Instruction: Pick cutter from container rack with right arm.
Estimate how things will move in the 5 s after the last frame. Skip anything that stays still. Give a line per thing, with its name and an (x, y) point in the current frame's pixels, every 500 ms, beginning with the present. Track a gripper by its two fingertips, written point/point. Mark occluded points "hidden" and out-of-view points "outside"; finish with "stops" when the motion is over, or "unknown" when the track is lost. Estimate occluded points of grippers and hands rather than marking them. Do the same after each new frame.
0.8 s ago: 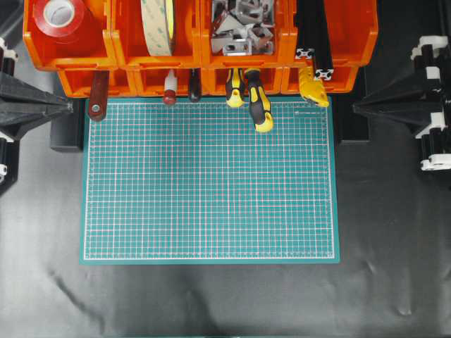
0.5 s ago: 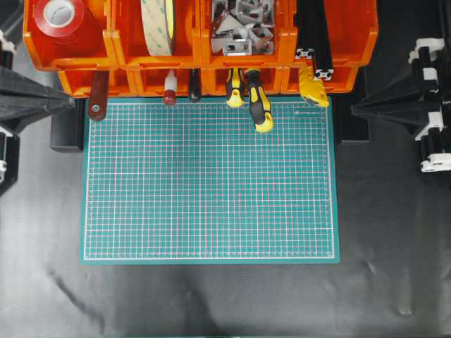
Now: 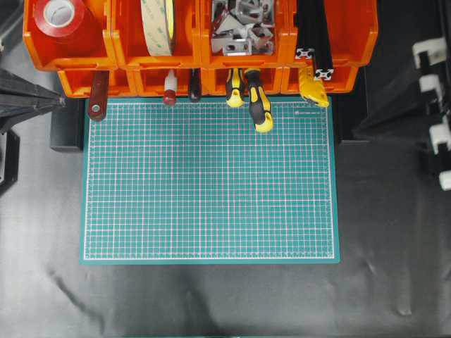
yellow utility cutter: (309, 72) (309, 72) (309, 72) (309, 72) (309, 72) (309, 72) (308, 73) (310, 82) (321, 107) (329, 146) (262, 182)
robot's left gripper: (65, 97)/(65, 104) (63, 102)/(62, 109) (59, 102)/(59, 109) (58, 101)/(57, 108) (56, 101)/(55, 108) (56, 101)/(56, 108) (55, 101)/(54, 108) (50, 101)/(50, 108) (44, 98)/(43, 105) (36, 96)/(35, 103) (32, 92)/(31, 99)
robot's right gripper: (367, 134)/(365, 124) (337, 137)/(336, 127) (329, 147)/(329, 138) (323, 166)/(326, 125) (314, 153)/(321, 102) (301, 138)/(306, 91) (300, 130)/(306, 89) (304, 125)/(307, 102) (308, 145)/(313, 121) (330, 190)/(336, 161) (265, 246)/(263, 218)

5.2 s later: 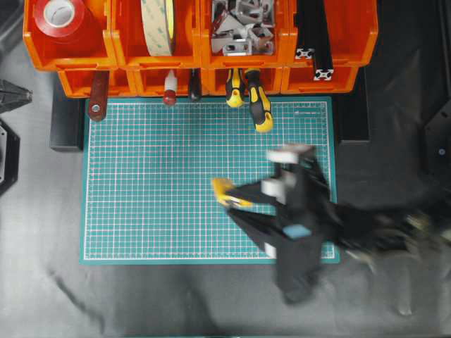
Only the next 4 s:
yellow utility cutter: (229, 194) (222, 191) (216, 188) (213, 186) (226, 184) (230, 184) stops
robot's left gripper: (32, 91)/(31, 98) (34, 94)/(33, 101) (34, 94)/(33, 101) (34, 94)/(33, 101) (34, 95)/(33, 101) (34, 96)/(33, 103) (28, 97)/(28, 104) (25, 99)/(24, 105) (14, 103)/(14, 110)
robot's right gripper: (232, 238)/(227, 212) (194, 207)/(187, 185) (200, 211)/(192, 191) (223, 237)/(214, 218) (237, 250)/(221, 205) (241, 248)/(230, 197) (280, 227)/(272, 168) (367, 195)/(355, 135) (399, 166)/(387, 106)

